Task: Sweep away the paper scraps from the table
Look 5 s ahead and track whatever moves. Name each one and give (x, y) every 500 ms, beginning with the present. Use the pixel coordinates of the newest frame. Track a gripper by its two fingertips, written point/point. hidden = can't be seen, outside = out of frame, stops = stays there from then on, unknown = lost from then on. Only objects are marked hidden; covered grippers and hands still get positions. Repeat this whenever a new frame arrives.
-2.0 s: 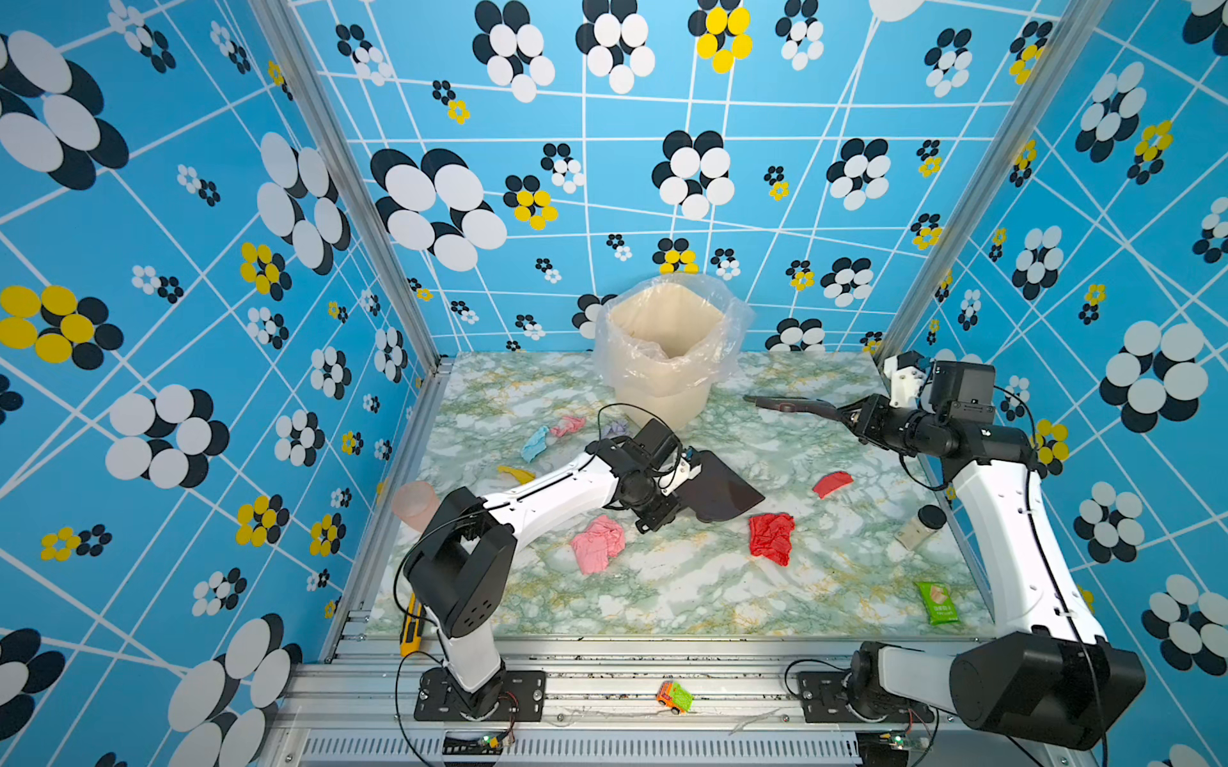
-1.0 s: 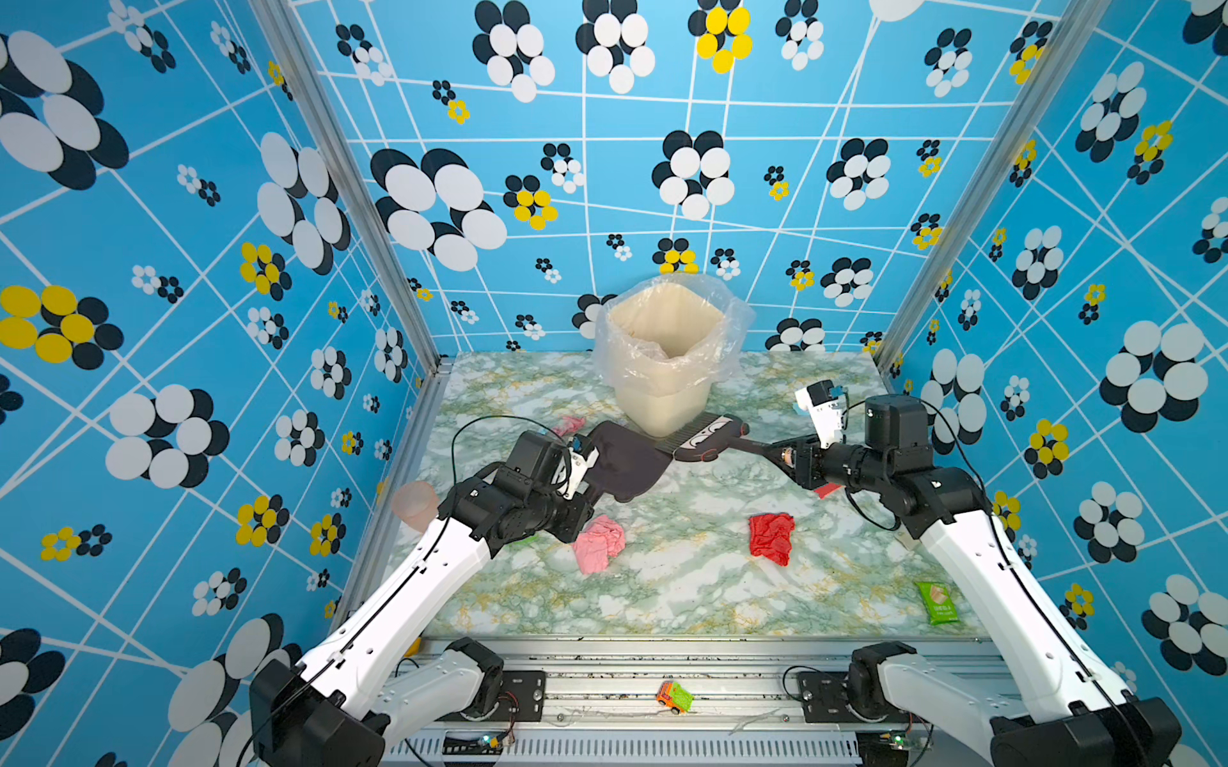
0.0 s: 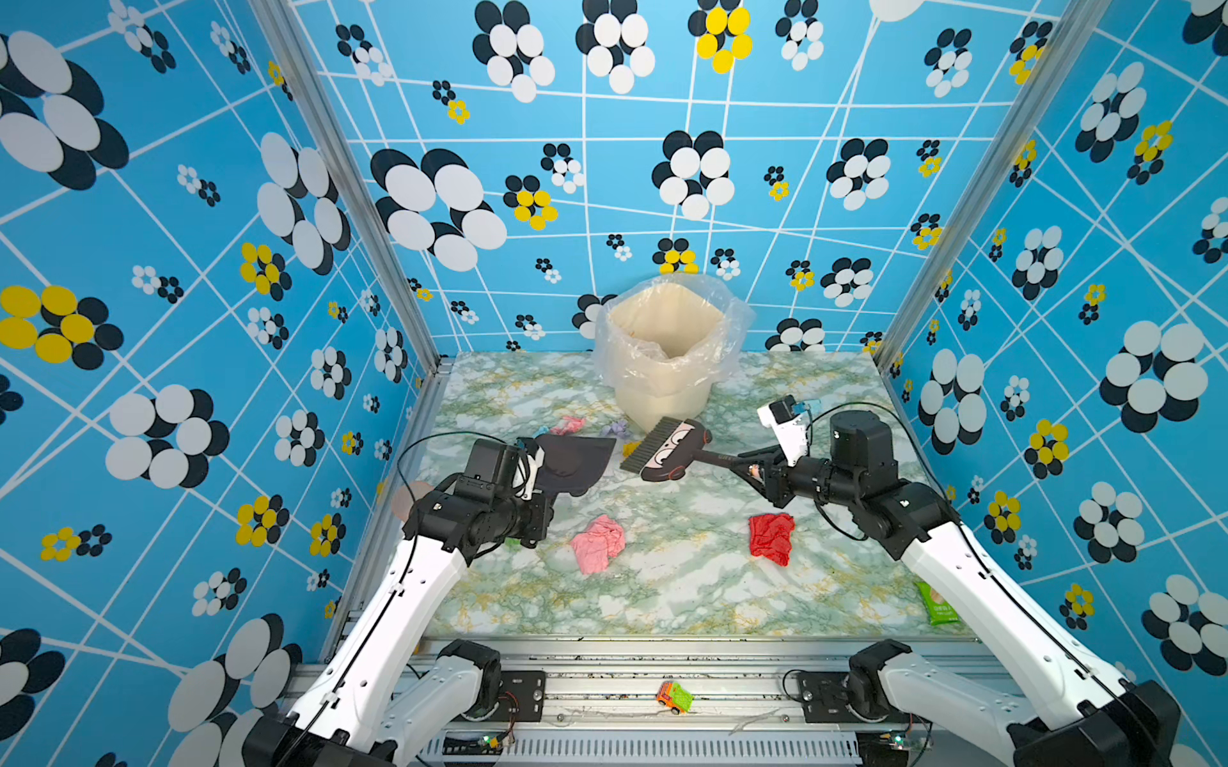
dark dustpan: (570, 464) (547, 453) (538, 446) (539, 446) (550, 450) (575, 463) (579, 475) (605, 492) (625, 518) (644, 527) (648, 531)
dark hand brush: (679, 453) (600, 497) (564, 509) (587, 507) (646, 489) (667, 489) (678, 505) (702, 466) (729, 446) (728, 451) (711, 476)
large pink paper scrap: (599, 545) (599, 545) (599, 545) (601, 546) (634, 537) (637, 536) (643, 521) (666, 480) (667, 485) (668, 485) (649, 488)
green paper scrap: hidden (526, 525) (526, 525) (549, 520) (608, 497) (630, 492) (636, 482) (646, 455) stops
robot's left gripper: (537, 513)/(552, 514) (521, 503)/(535, 501) (516, 499)/(530, 497) (517, 498)/(531, 496) (523, 501)/(536, 499) (550, 512)/(563, 512) (551, 522)/(564, 521) (570, 541)/(584, 543) (583, 557)/(596, 562) (602, 568)/(615, 574) (605, 566)/(618, 573)
robot's right gripper: (734, 463)/(734, 463) (642, 506)/(642, 506) (599, 496)/(599, 496) (616, 507)/(616, 507) (691, 489)/(691, 489) (706, 492)/(706, 492) (711, 504)/(711, 504) (730, 477)/(730, 477) (761, 454)/(761, 454) (757, 455)/(757, 455) (744, 476)/(744, 476)

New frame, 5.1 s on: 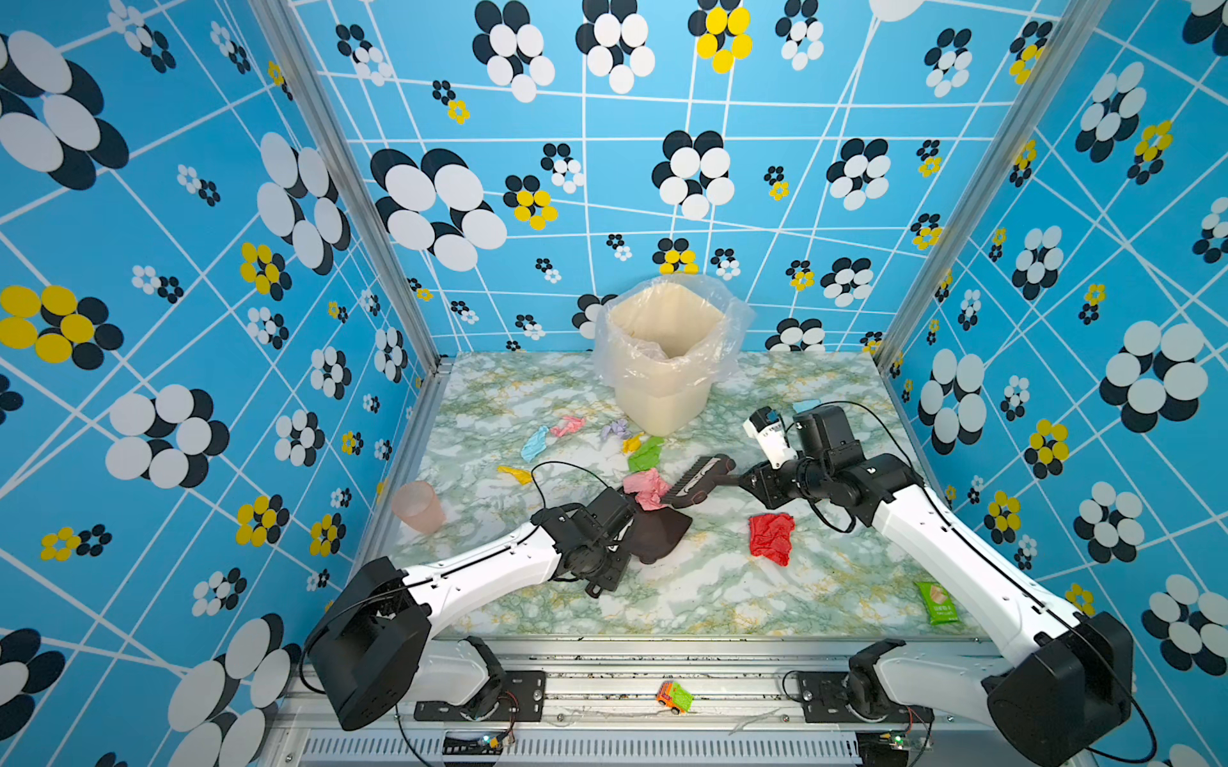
dark dustpan: (649, 531) (649, 529) (649, 528) (648, 523) (644, 505) (636, 454) (634, 396) (638, 344) (639, 316) (632, 297) (622, 276)
dark hand brush: (708, 479) (706, 479) (698, 487) (695, 486) (728, 450) (786, 413) (803, 412) (789, 427) (781, 434) stops
large pink paper scrap: (647, 489) (650, 499) (649, 509) (649, 518) (645, 507) (634, 461) (629, 402) (633, 347) (633, 318) (629, 303) (624, 291)
robot's left gripper: (605, 566)/(618, 573) (604, 565)/(617, 571) (605, 563)/(618, 570) (606, 562)/(618, 569) (606, 544)/(618, 550) (596, 508)/(610, 514) (575, 424)/(591, 430) (595, 379)/(610, 384) (600, 354)/(614, 358) (588, 339)/(602, 344) (581, 318)/(594, 326)
robot's right gripper: (744, 480)/(744, 480) (749, 481)/(749, 481) (737, 474)/(737, 474) (731, 495)/(731, 495) (765, 452)/(765, 452) (833, 422)/(833, 422) (837, 426)/(837, 426) (823, 439)/(823, 439) (814, 443)/(814, 443) (810, 444)/(810, 444) (806, 452)/(806, 452)

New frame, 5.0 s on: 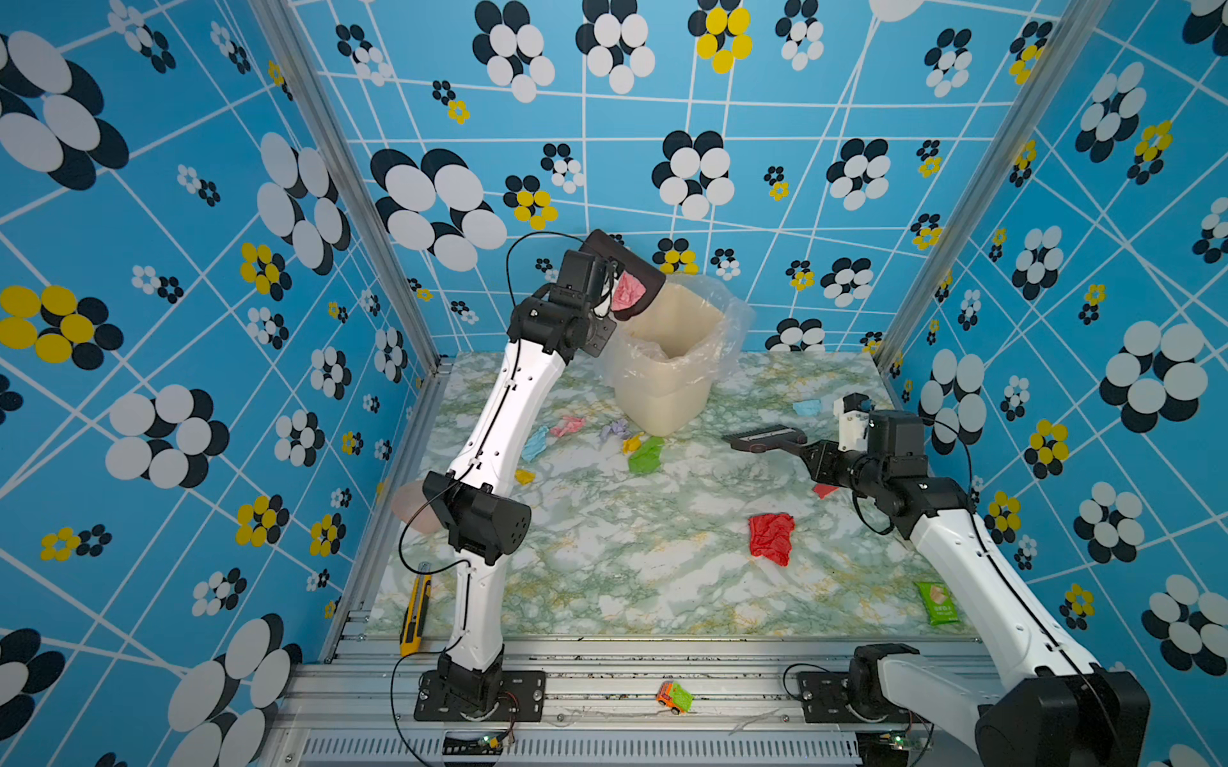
dark dustpan: (622, 276) (639, 274) (643, 278) (649, 278) (649, 280) (641, 265) (624, 265) (597, 307) (560, 353) (512, 382) (514, 385)
dark hand brush: (775, 441) (773, 437) (773, 439) (771, 443) (771, 445) (762, 437) (735, 431) (692, 437) (638, 450) (570, 447) (545, 458)
large pink paper scrap: (624, 291) (643, 299) (647, 301) (652, 299) (666, 297) (665, 347) (652, 357) stops
robot's left gripper: (581, 318)/(594, 326) (594, 310)/(604, 321) (596, 300)/(602, 313) (601, 290)/(603, 304) (601, 289)/(600, 304) (600, 279)/(601, 294) (557, 285)/(569, 298) (556, 367)/(570, 376) (523, 411)/(538, 416) (498, 440)/(514, 441) (498, 446)/(514, 446)
robot's right gripper: (806, 452)/(806, 452) (805, 449)/(805, 449) (803, 451)/(803, 451) (802, 453)/(802, 453) (803, 457)/(803, 457) (801, 458)/(801, 458) (788, 445)/(788, 445) (747, 454)/(747, 454) (691, 465)/(691, 465) (611, 453)/(611, 453) (576, 458)/(576, 458)

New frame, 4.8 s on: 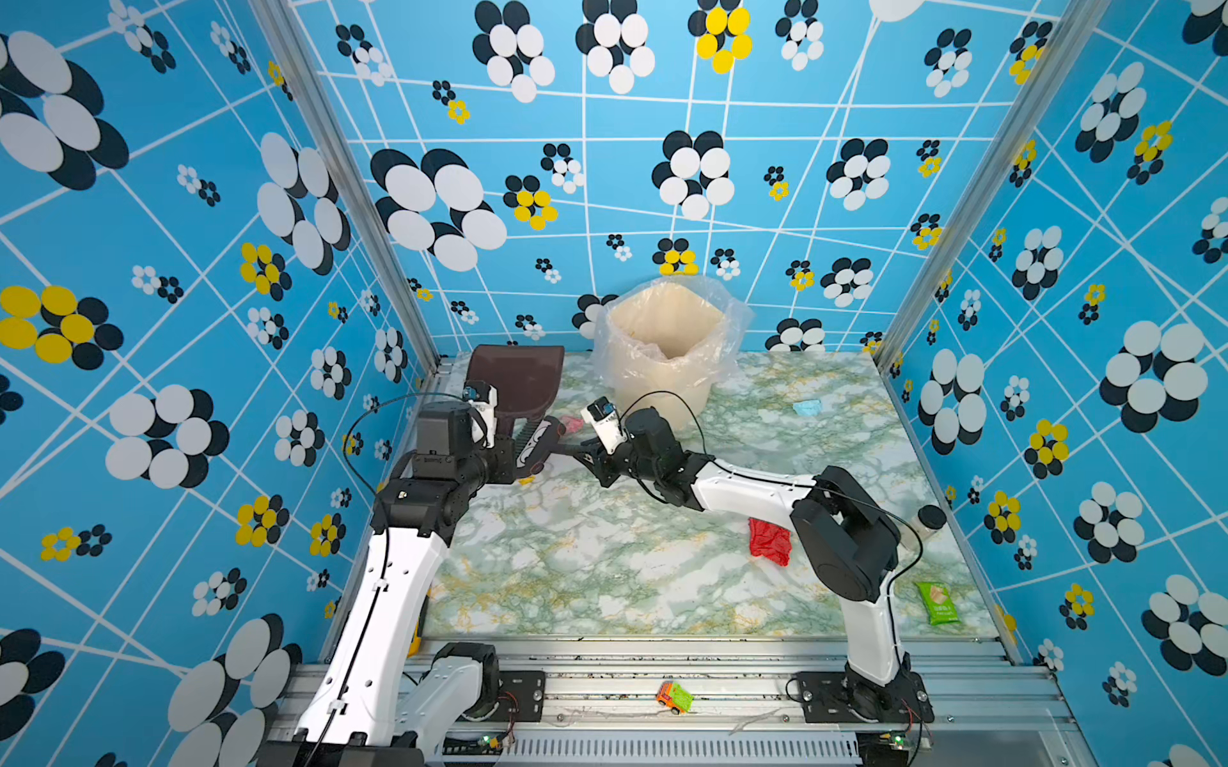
dark dustpan: (512, 383) (516, 387) (522, 399) (522, 399) (522, 400) (523, 403) (524, 405) (525, 406) (532, 411) (554, 432) (580, 457)
dark hand brush: (539, 449) (555, 472) (589, 468) (578, 449) (579, 454) (591, 481) (613, 495) (652, 495) (648, 498) (671, 481) (703, 460)
long yellow paper scrap: (516, 474) hidden (560, 512) (559, 511) (558, 510) (565, 528) (582, 540) (614, 537) (621, 537) (636, 526) (653, 513)
small pink paper scrap: (566, 426) (566, 426) (566, 426) hidden hidden hidden hidden (629, 464) stops
robot's left gripper: (497, 443)/(513, 443) (501, 447)/(516, 447) (507, 455)/(522, 455) (506, 456)/(521, 455) (507, 457)/(521, 457) (508, 458)/(523, 458) (509, 459)/(523, 459) (510, 460)/(524, 459) (516, 463)/(530, 463) (524, 471)/(538, 471) (559, 501)/(572, 503)
robot's right gripper: (577, 449)/(577, 449) (588, 474)/(588, 474) (625, 468)/(625, 468) (600, 427)/(600, 427) (612, 456)/(612, 456) (649, 481)/(649, 481) (623, 515)/(623, 515) (678, 497)/(678, 497) (690, 494)/(690, 494) (676, 505)/(676, 505) (725, 477)/(725, 477)

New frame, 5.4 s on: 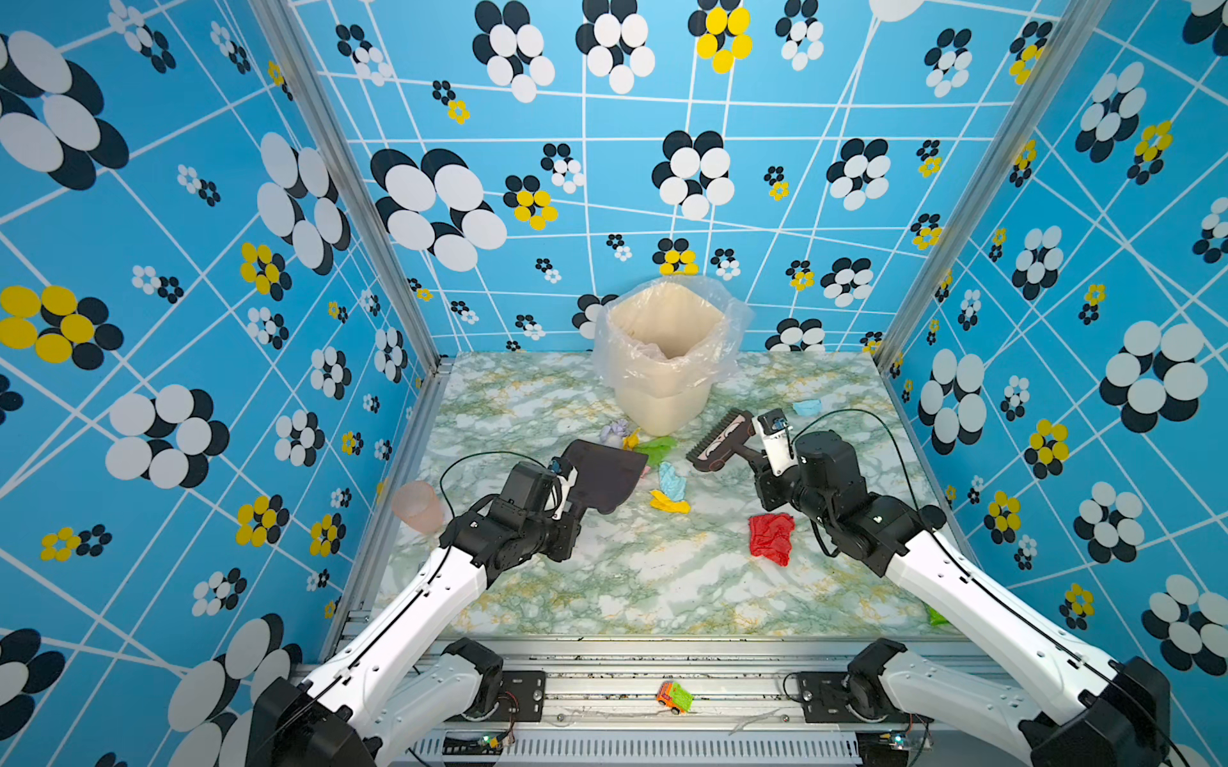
dark dustpan: (601, 477) (626, 511) (643, 534) (648, 539) (647, 535) (637, 532) (629, 529) (625, 526) stops
dark hand brush: (729, 443) (738, 442) (731, 442) (712, 465) (701, 473) (691, 460) (680, 464) (684, 476) (692, 472) (689, 476) (696, 486)
long yellow paper scrap: (668, 502) (668, 502) (668, 502) (661, 516) (645, 540) (630, 551) (623, 550) (620, 547) stops
light blue paper scrap: (670, 481) (670, 481) (670, 481) (662, 496) (648, 521) (636, 532) (629, 531) (625, 528) (624, 527) stops
small pink paper scrap: (629, 464) (631, 464) (631, 464) (631, 464) (631, 464) (631, 464) (628, 467) (629, 488) (631, 500) stops
robot's left gripper: (565, 526)/(579, 530) (589, 557)/(602, 562) (595, 581)/(608, 588) (604, 575)/(617, 582) (604, 575)/(617, 582) (599, 577)/(613, 582) (593, 578)/(606, 583) (589, 574)/(602, 579) stops
robot's right gripper: (755, 457)/(755, 457) (761, 454)/(761, 454) (753, 450)/(753, 450) (738, 469)/(738, 469) (729, 494)/(729, 494) (732, 459)/(732, 459) (707, 473)/(707, 473) (712, 498)/(712, 498) (726, 482)/(726, 482) (712, 484)/(712, 484) (728, 498)/(728, 498)

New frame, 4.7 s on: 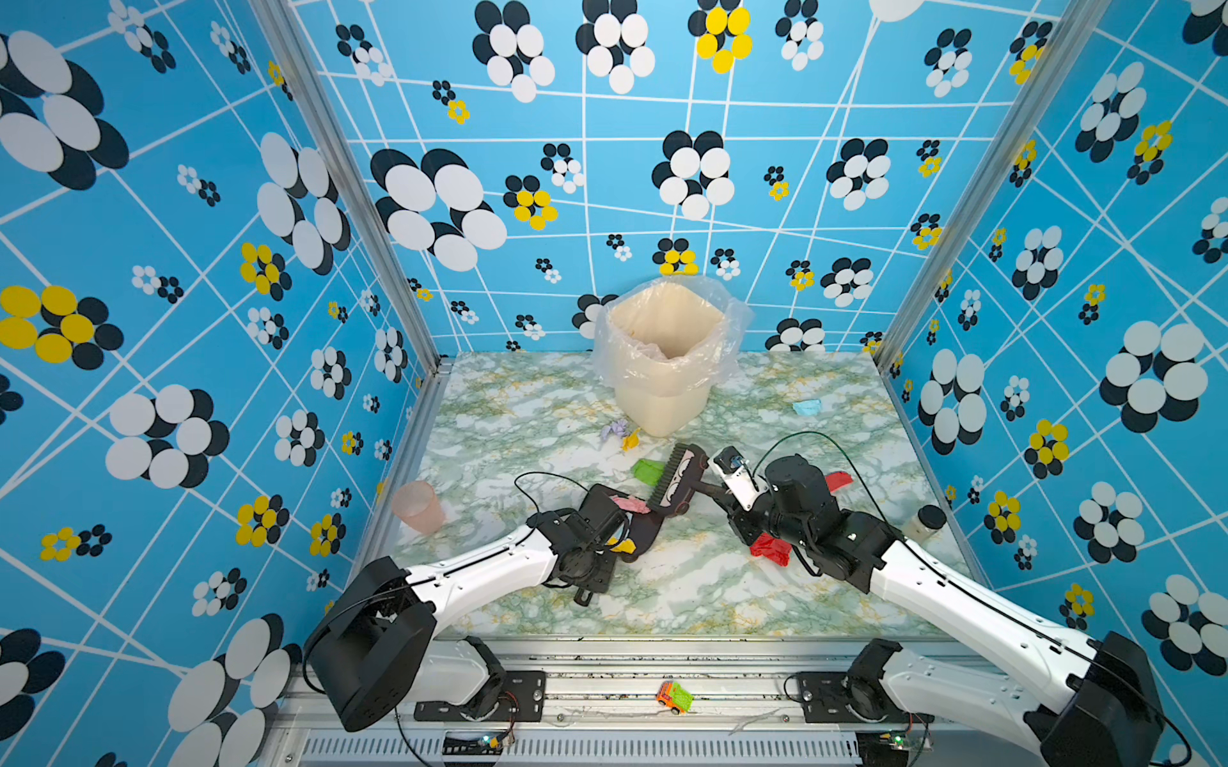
dark dustpan: (624, 525) (614, 518) (605, 489) (593, 429) (576, 372) (586, 329) (599, 309) (604, 298) (619, 292) (643, 293) (645, 288)
dark hand brush: (687, 479) (703, 479) (724, 459) (736, 450) (734, 449) (733, 449) (733, 449) (736, 451) stops
long yellow paper scrap: (618, 545) (613, 539) (608, 511) (594, 452) (573, 395) (578, 352) (590, 330) (597, 320) (612, 315) (634, 316) (637, 313)
light blue paper scrap: (624, 525) (616, 516) (609, 487) (594, 429) (575, 374) (583, 331) (596, 310) (602, 299) (617, 294) (641, 295) (643, 291)
small pink paper scrap: (631, 504) (628, 503) (619, 474) (607, 415) (591, 361) (599, 320) (611, 301) (617, 291) (633, 285) (657, 287) (660, 284)
robot's left gripper: (589, 572)/(602, 576) (585, 568)/(598, 573) (579, 551)/(593, 555) (569, 473)/(584, 476) (541, 423)/(556, 427) (549, 374)/(563, 379) (564, 355)/(578, 360) (567, 344)/(581, 348) (584, 339)/(598, 344) (605, 338)/(618, 344) (607, 333)/(620, 339)
robot's right gripper: (718, 492)/(718, 492) (736, 495)/(736, 495) (763, 477)/(763, 477) (772, 467)/(772, 467) (769, 465)/(769, 465) (766, 466)/(766, 466) (767, 467)/(767, 467) (770, 472)/(770, 472) (773, 477)/(773, 477) stops

